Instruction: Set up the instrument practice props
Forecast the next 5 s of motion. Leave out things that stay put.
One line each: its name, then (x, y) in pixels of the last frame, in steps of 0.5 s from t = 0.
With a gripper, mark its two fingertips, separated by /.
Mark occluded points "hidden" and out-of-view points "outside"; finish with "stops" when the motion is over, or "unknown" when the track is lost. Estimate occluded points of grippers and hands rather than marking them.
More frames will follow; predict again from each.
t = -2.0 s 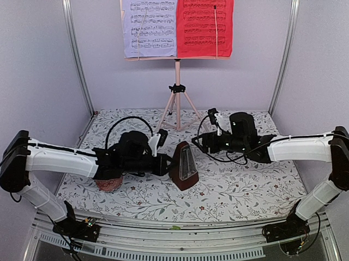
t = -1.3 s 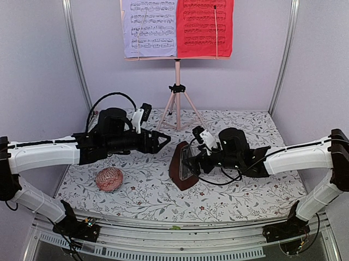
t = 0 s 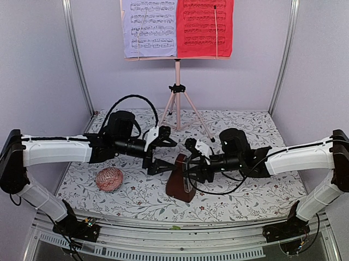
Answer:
clear plastic metronome cover: (188, 176) (189, 178) (189, 178) (190, 178) (191, 178) (195, 178) (205, 170) (218, 161) (233, 163) (235, 167) (236, 167)
robot's left gripper: (176, 145)/(176, 167) (182, 157)/(179, 176) (183, 161)/(180, 176) (183, 162)/(181, 175) (183, 161)/(181, 174) (185, 161)/(182, 175) (180, 159)/(179, 172) (181, 159)/(179, 172) (181, 158)/(179, 171) (181, 158)/(180, 172) (184, 159)/(183, 171)
robot's right gripper: (182, 174)/(185, 163) (184, 182)/(189, 163) (184, 182)/(189, 166) (185, 180)/(189, 166) (186, 178)/(190, 166) (189, 178)/(194, 166) (197, 173)/(202, 163) (210, 154)/(220, 150) (226, 157)/(237, 156) (229, 161)/(240, 162) (226, 160)/(243, 160)

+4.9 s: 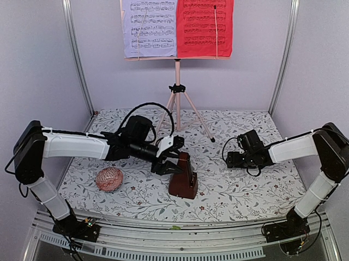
robot's right gripper: (227, 161)/(243, 162) (218, 155)/(230, 150) (201, 167)/(203, 164) (195, 168)/(195, 167) (193, 167)/(193, 167) (192, 167)/(192, 167) (193, 164)/(194, 163) (194, 156)/(195, 155) (193, 150)/(195, 149) (194, 142)/(196, 141) (193, 144)/(199, 141)

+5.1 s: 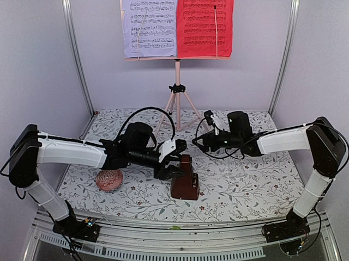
robot's left gripper: (184, 161)/(186, 174) (184, 161)/(186, 174) (184, 161)/(186, 174) (184, 161)/(186, 174) (184, 161)/(186, 174) (184, 162)/(185, 175) (184, 158)/(186, 180) (175, 155)/(179, 178) (142, 127)/(156, 138) (105, 122)/(123, 119) (88, 128)/(106, 122)
robot's right gripper: (193, 141)/(202, 137) (199, 130)/(211, 124) (200, 159)/(208, 146) (195, 164)/(202, 151) (194, 154)/(203, 146) (196, 144)/(206, 140) (214, 121)/(225, 122) (225, 119)/(237, 120) (242, 120)/(258, 123) (260, 129)/(279, 131) (269, 137)/(286, 140)

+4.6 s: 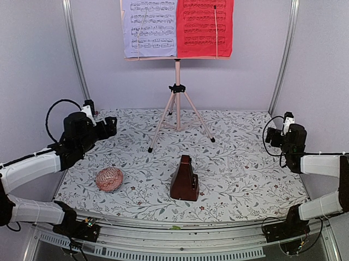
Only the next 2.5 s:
robot's left gripper: (98, 124)/(116, 119) (84, 130)/(103, 124) (69, 144)/(88, 139) (72, 139)/(91, 137) (76, 134)/(95, 132) (76, 134)/(95, 133)
robot's right gripper: (268, 128)/(287, 132) (266, 141)/(284, 143) (267, 133)/(285, 134) stops

